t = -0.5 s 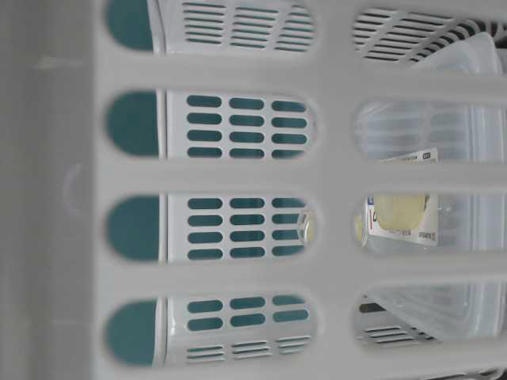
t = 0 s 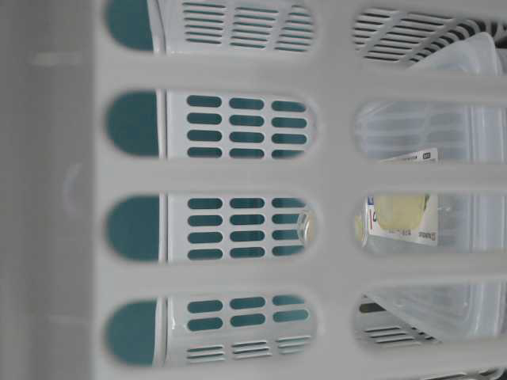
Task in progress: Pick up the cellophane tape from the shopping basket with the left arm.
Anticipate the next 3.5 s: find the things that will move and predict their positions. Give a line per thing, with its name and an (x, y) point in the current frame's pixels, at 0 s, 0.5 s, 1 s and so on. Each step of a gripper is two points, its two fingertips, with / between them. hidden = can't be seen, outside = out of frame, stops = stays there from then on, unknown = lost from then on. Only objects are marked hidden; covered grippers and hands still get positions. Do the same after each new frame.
yellowish cellophane tape roll: (399, 199) (399, 199) (399, 199) (399, 199) (399, 200) (395, 202) (191, 187) (103, 189)
black robot gripper: outside outside outside (311, 218)/(318, 188) (415, 191)/(405, 176) (429, 194)/(419, 180) (219, 180)/(209, 170) (129, 179)/(119, 168)

